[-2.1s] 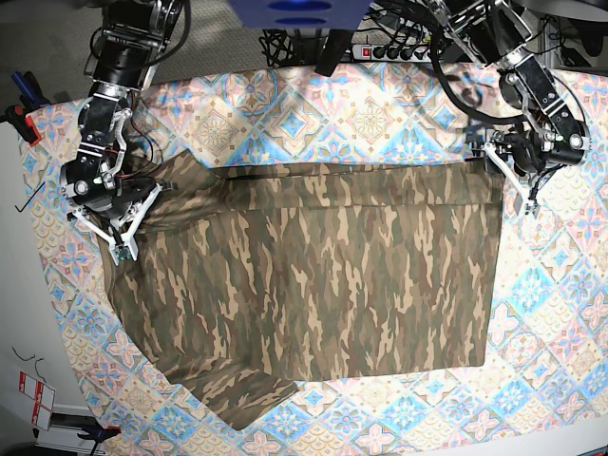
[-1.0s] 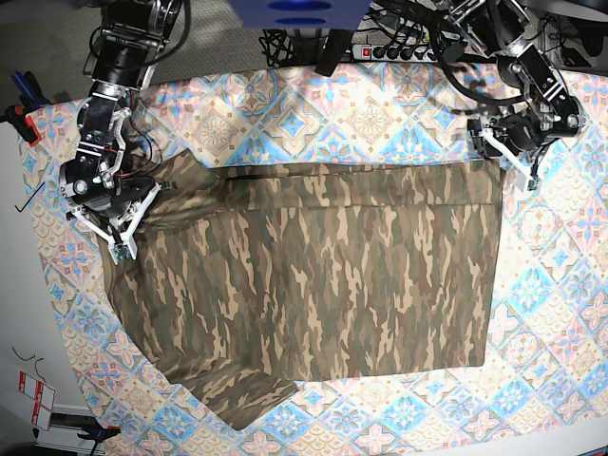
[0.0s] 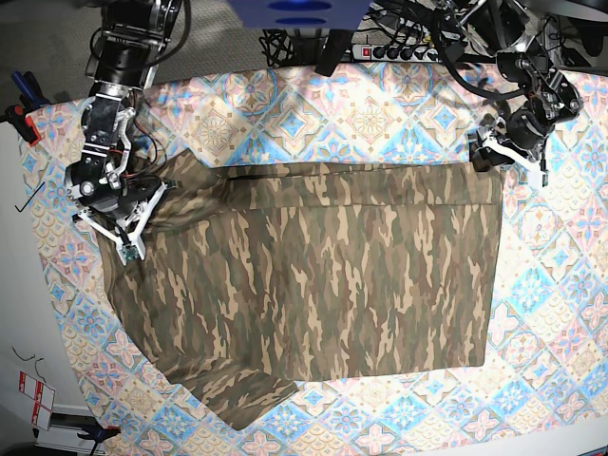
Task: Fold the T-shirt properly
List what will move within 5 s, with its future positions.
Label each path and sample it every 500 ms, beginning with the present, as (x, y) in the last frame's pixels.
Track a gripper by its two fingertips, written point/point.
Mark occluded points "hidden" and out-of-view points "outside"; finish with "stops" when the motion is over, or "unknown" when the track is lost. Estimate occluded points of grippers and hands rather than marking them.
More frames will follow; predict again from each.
robot's left gripper: (495, 152)/(475, 157) (487, 155)/(479, 157) (517, 176)/(511, 177) (514, 178)/(508, 179) (520, 159)/(497, 165) (511, 169)/(491, 174) (512, 176)/(492, 182) (500, 178)/(481, 184) (488, 185)/(481, 186) (508, 184)/(503, 186) (509, 208)/(504, 209)

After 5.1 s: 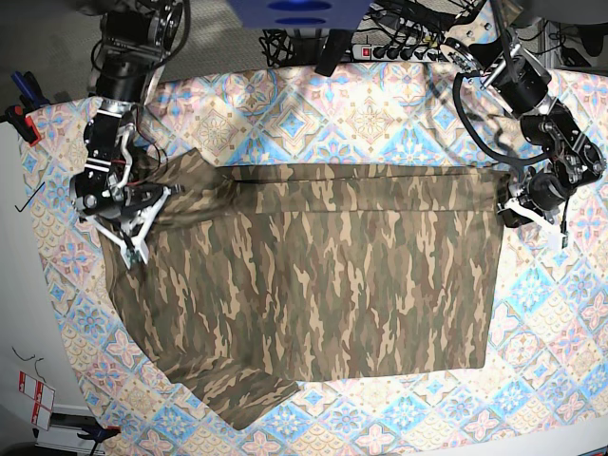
camouflage T-shirt: (302, 277) (300, 280) (298, 280) (294, 283) stops
robot's left gripper: (509, 209)/(504, 211) (516, 222)/(511, 223) (517, 221)/(511, 223) (510, 214)/(503, 215) (509, 212)/(492, 214) (506, 209)/(488, 210) (501, 226)/(477, 225) (510, 216)/(484, 211) (511, 200)/(485, 194) (504, 200)/(479, 194) (472, 195)/(448, 191)
robot's right gripper: (144, 205)/(144, 205) (134, 225)/(133, 225) (132, 229)/(131, 229) (141, 238)/(136, 239) (124, 291)/(113, 292) (121, 291)/(93, 293) (121, 288)/(93, 288) (100, 277)/(73, 274) (104, 230)/(80, 221) (120, 218)/(96, 210) (127, 215)/(106, 210)

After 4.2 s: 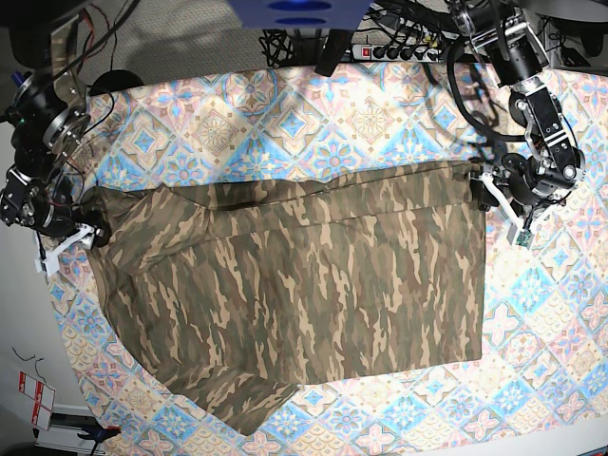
camouflage T-shirt: (290, 282) (290, 282) (290, 282) (290, 282) (290, 283) (290, 283) (287, 273) (282, 258) (287, 228) stops
robot's left gripper: (511, 200)/(485, 194) (484, 196)/(459, 191) (470, 193)/(446, 189) (510, 193)/(484, 188) (487, 171)/(463, 168) (461, 173)/(442, 170) (438, 159)/(432, 158) (466, 137)/(459, 136) (501, 104)/(495, 102) (512, 96)/(506, 94) (520, 111)/(501, 107)
robot's right gripper: (109, 225)/(85, 217) (129, 222)/(105, 215) (127, 212)/(107, 207) (127, 210)/(107, 207) (128, 210)/(107, 207) (124, 209)/(108, 207) (117, 199)/(115, 199) (103, 162)/(101, 162) (93, 145)/(92, 145) (93, 145)/(92, 146) (91, 152)/(90, 152)

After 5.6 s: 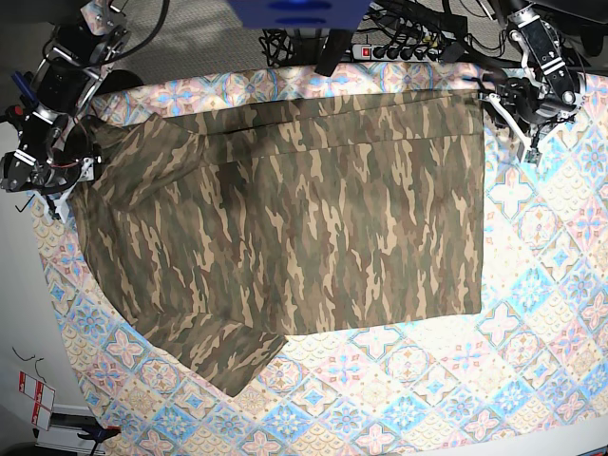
robot's left gripper: (520, 116)/(501, 112) (520, 116)/(501, 112) (528, 175)/(508, 170) (509, 211)/(490, 205) (509, 199)/(489, 192) (509, 194)/(489, 187) stops
robot's right gripper: (91, 149)/(64, 152) (66, 170)/(37, 174) (54, 221)/(24, 224) (112, 261)/(84, 260) (101, 268)/(74, 267) (123, 249)/(98, 247) (138, 255)/(123, 254) (115, 262)/(113, 262) (81, 226)/(79, 226) (91, 232)/(68, 235) (108, 275)/(77, 274)

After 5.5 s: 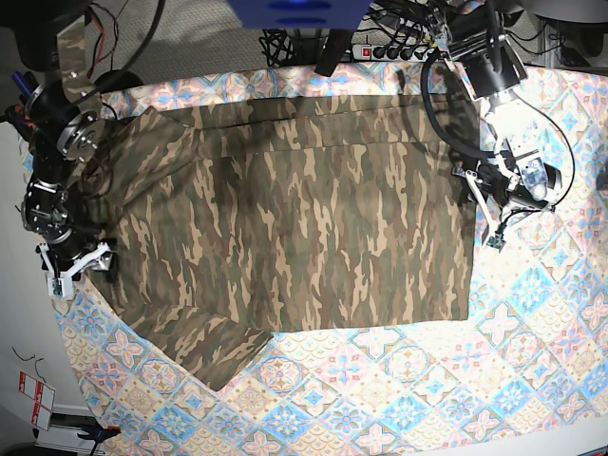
robot's left gripper: (504, 190)/(485, 183) (504, 184)/(485, 177) (517, 226)/(498, 220) (495, 226)/(478, 224) (456, 236)/(439, 234) (445, 237)/(435, 235) (444, 236)/(438, 235) (444, 233)/(439, 233) (464, 217)/(459, 216) stops
robot's right gripper: (113, 269)/(83, 267) (102, 253)/(73, 249) (115, 245)/(85, 242) (115, 246)/(85, 243) (113, 257)/(83, 254) (103, 259)/(93, 258) (102, 263)/(100, 263) (83, 261)/(82, 261) (83, 251)/(70, 251) (102, 271)/(79, 269) (105, 255)/(84, 248)

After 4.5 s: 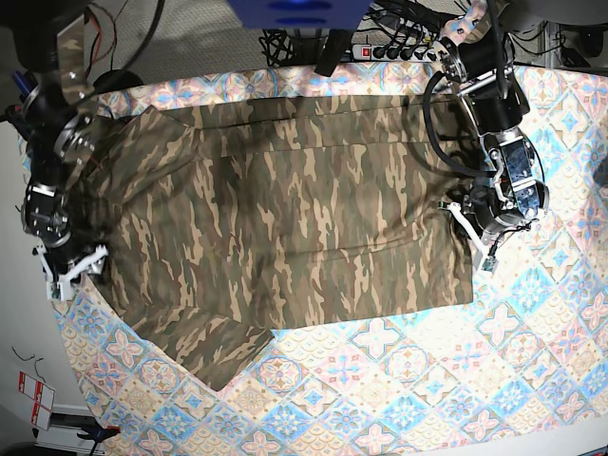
camouflage T-shirt: (273, 220) (273, 220) (270, 219) (270, 219) (272, 219) (269, 217) (264, 213) stops
robot's left gripper: (464, 217)/(459, 216) (464, 215)/(458, 214) (463, 213)/(458, 212) (463, 213)/(458, 212) (463, 213)/(458, 212) (467, 214)/(462, 212) (465, 209)/(460, 207) (484, 208)/(478, 206) (484, 223)/(456, 216) (438, 234)/(413, 231) (397, 225)/(385, 222)
robot's right gripper: (102, 271)/(79, 269) (105, 255)/(84, 248) (80, 252)/(61, 241) (98, 239)/(78, 230) (117, 242)/(112, 241) (92, 229)/(90, 228) (94, 224)/(91, 224) (91, 221)/(88, 221) (94, 210)/(91, 210) (95, 206)/(92, 206) (96, 205)/(93, 205)

